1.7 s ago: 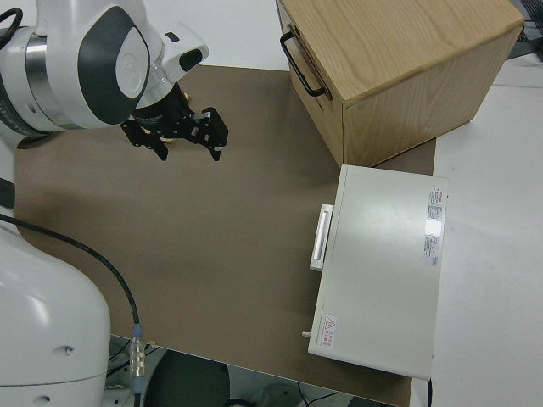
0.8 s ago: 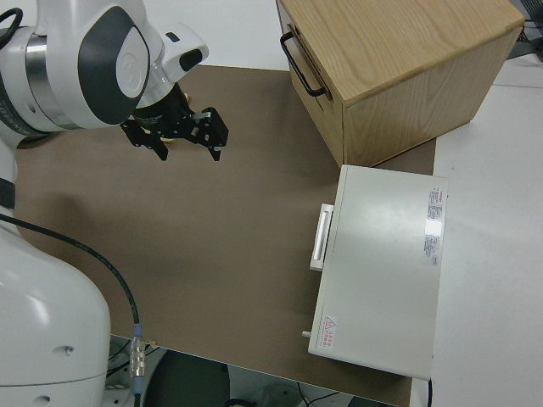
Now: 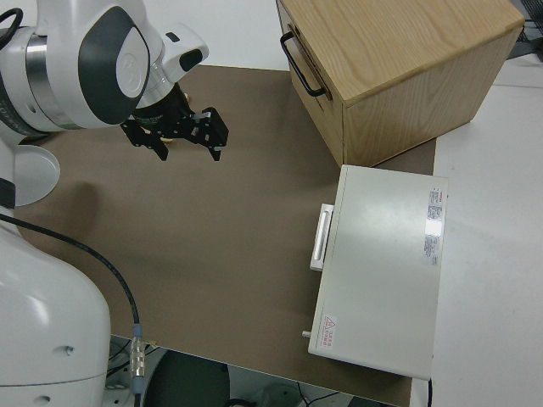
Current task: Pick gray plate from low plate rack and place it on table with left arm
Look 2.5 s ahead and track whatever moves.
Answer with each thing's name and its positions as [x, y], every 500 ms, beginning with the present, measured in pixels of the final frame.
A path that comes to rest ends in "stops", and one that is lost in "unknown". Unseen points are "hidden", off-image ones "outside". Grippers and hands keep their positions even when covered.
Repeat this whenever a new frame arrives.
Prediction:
gray plate: [28, 176] [36, 191] [45, 207] stops

